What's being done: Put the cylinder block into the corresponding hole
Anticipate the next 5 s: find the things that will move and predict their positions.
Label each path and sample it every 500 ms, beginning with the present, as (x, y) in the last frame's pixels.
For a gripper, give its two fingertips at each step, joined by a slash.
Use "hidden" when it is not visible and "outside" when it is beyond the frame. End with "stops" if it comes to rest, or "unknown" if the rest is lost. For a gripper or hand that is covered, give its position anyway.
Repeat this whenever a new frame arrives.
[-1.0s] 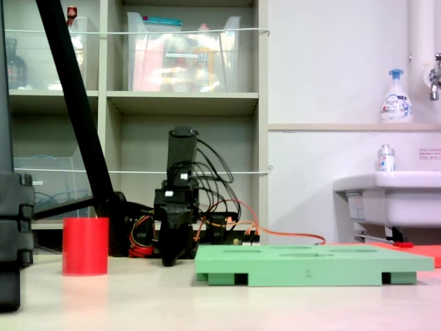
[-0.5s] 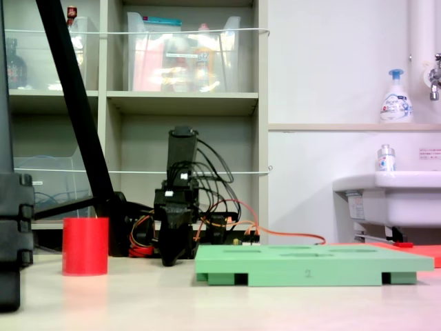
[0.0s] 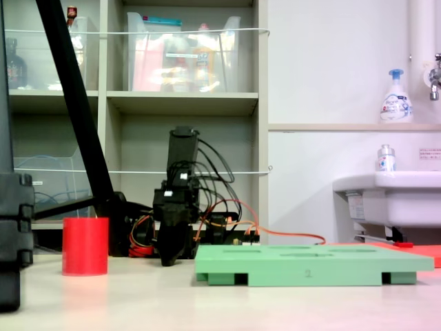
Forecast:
red cylinder block: (85, 246) (85, 246) (85, 246) (85, 246) (85, 246) (83, 246) (87, 241) (94, 210) (173, 168) (248, 186) (271, 210)
black robot gripper: (170, 265)/(165, 265) (136, 214)/(101, 198) (132, 229)/(96, 215) (117, 245)/(86, 231) (103, 255)/(76, 243) (97, 244)/(69, 238) (103, 239)/(69, 235) (110, 208)/(69, 207) (199, 171)/(146, 169) (272, 186)/(225, 185) (294, 209)/(253, 206)

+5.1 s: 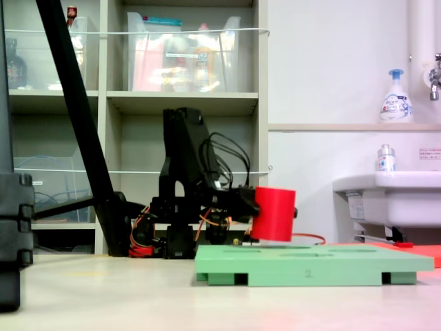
red cylinder block: (274, 214) (291, 221) (292, 223) (290, 227) (289, 235) (288, 242) stops
black robot gripper: (296, 213)/(256, 210) (311, 219)/(278, 217) (313, 222)/(279, 221) (305, 219)/(270, 217) (287, 210)/(251, 207) (269, 200)/(233, 197) (214, 177)/(195, 172) (180, 254)/(174, 254) (172, 265)/(167, 265) stops

